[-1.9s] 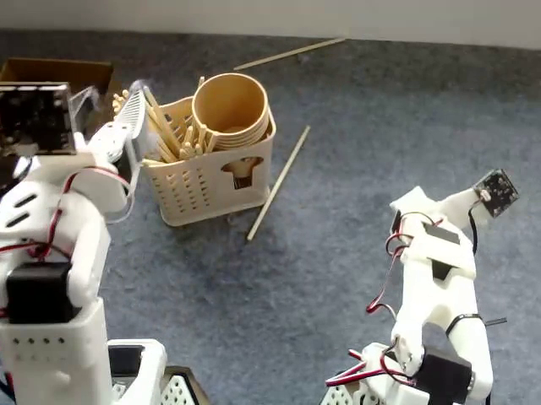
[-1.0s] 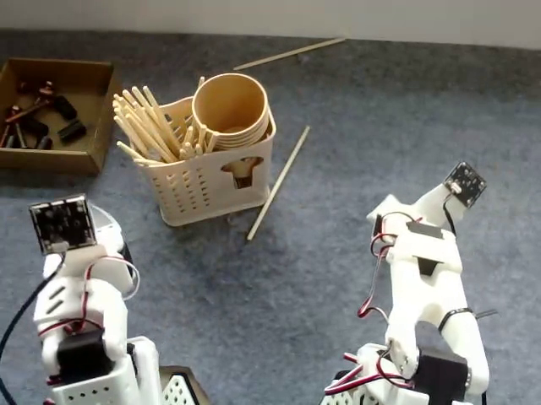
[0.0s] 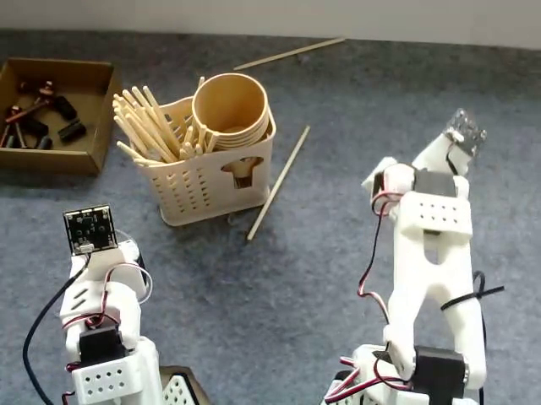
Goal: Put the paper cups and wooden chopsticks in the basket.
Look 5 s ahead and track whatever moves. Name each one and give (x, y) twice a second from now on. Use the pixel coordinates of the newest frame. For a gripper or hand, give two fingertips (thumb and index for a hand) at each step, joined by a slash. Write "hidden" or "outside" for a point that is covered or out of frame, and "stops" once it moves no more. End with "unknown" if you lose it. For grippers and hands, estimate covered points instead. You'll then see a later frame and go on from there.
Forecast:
wooden chopstick: (279, 183) (279, 183) (279, 183) (279, 183) (280, 184) (285, 187) (291, 191) (299, 198) (313, 208) (304, 183) (295, 158)
right gripper: (386, 211)/(396, 218) (359, 161)/(374, 170) (314, 152)/(335, 165) (302, 151)/(325, 163) (294, 150)/(317, 161) (300, 151)/(318, 158) (306, 151)/(318, 156) (314, 154)/(322, 157) (323, 160)/(331, 161) (312, 123)/(322, 124) (302, 86)/(313, 87)

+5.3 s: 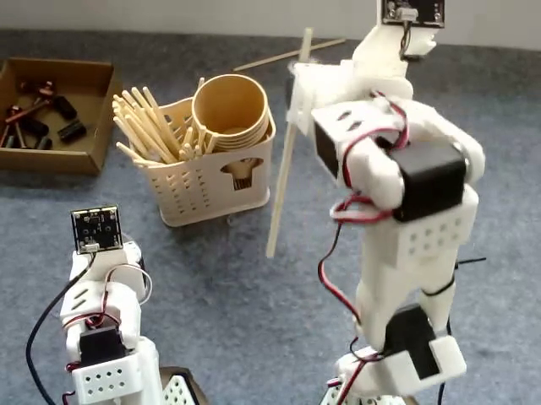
wooden chopstick: (289, 143) hidden hidden hidden (169, 74) hidden (192, 160) stops
right gripper: (296, 63)/(308, 64) (237, 40)/(248, 40) (178, 17)/(188, 15) (132, 0)/(145, 0) (150, 35)/(164, 28) (162, 62)/(191, 48) (201, 57)/(240, 38) (326, 24)/(362, 22) (372, 16)/(402, 23) (351, 28)/(377, 37) (326, 39)/(348, 49)

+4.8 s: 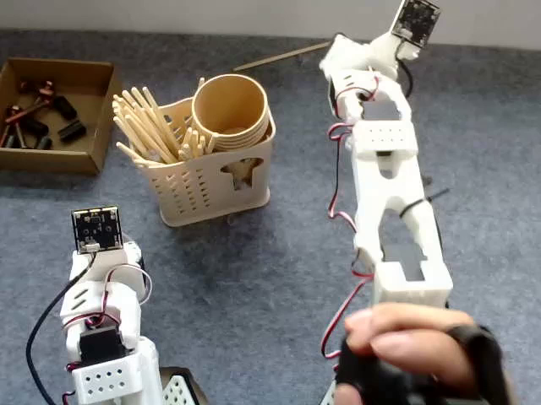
right gripper: (338, 35)/(362, 46) (307, 45)/(328, 53) (289, 61)/(308, 69) (288, 89)/(308, 94) (300, 125)/(318, 128) (322, 152)/(334, 153) (350, 159)/(358, 159) (356, 161)/(363, 161) (360, 195)/(368, 195) (356, 230)/(363, 230) (345, 235)/(353, 235)
hand on the right: (343, 390)/(374, 345) (311, 370)/(315, 342) (294, 368)/(282, 348) (300, 393)/(291, 369) (340, 403)/(342, 387) outside outside outside outside outside outside

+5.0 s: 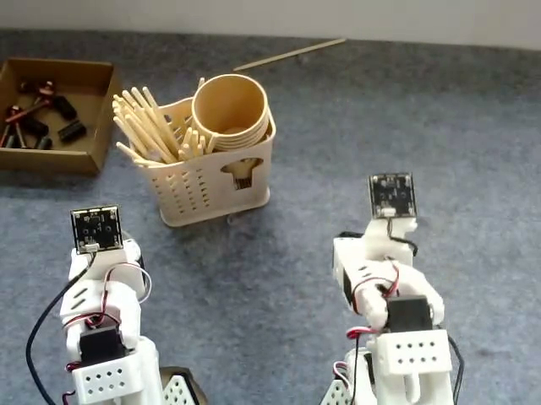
wooden chopstick: (290, 54) (290, 54) (290, 54) (290, 54) (290, 54) (280, 57) (230, 89) (183, 80) (193, 142) (239, 260) (239, 290)
left gripper: (118, 248)/(125, 247) (129, 252)/(137, 251) (136, 280)/(143, 280) (138, 306)/(145, 305) stops
right gripper: (345, 235)/(353, 235) (341, 238)/(348, 238) (338, 253)/(345, 253) (337, 255)/(344, 255) (327, 277)/(334, 276) (324, 282)/(332, 281) (325, 282)/(333, 281) (325, 282)/(333, 281) (331, 280)/(339, 279) (341, 276)/(349, 276) (361, 275)/(369, 276)
hand on the left: outside outside outside outside (194, 67)/(212, 58) (226, 70)/(226, 62) (139, 78)/(156, 67) (143, 78)/(152, 63) (107, 87)/(106, 68) (24, 103)/(15, 81) outside

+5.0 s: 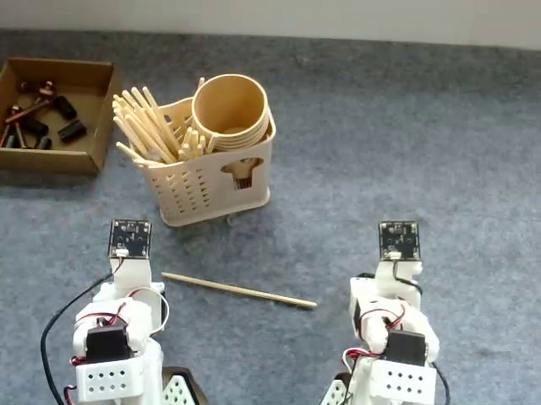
wooden chopstick: (239, 290) (239, 290) (239, 290) (239, 290) (239, 290) (252, 283) (281, 275) (296, 276) (296, 278) (293, 276) (286, 270)
right gripper: (361, 275)/(369, 276) (369, 236)/(377, 236) (304, 278)/(315, 269) (266, 303)/(280, 286) (265, 304)/(275, 290) (270, 298)/(277, 290) (294, 290)/(299, 285) (306, 291)/(317, 282) (292, 284)/(306, 272) (279, 273)/(291, 262) (276, 267)/(286, 259)

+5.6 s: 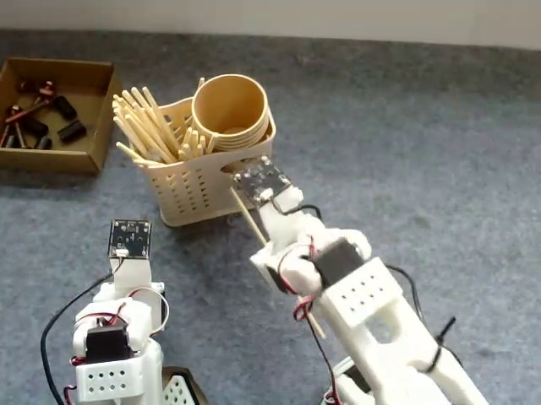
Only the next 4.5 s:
wooden chopstick: (277, 262) (226, 183) (192, 107) (170, 104) (183, 146) hidden hidden hidden hidden (185, 154)
right gripper: (271, 259)/(279, 255) (215, 175)/(228, 173) (181, 92)/(197, 91) (156, 82)/(172, 77) (157, 99)/(179, 84) (161, 89)/(171, 83) (174, 109)/(180, 106) (208, 128)/(214, 125) (246, 145)/(252, 142) (276, 159)/(282, 155)

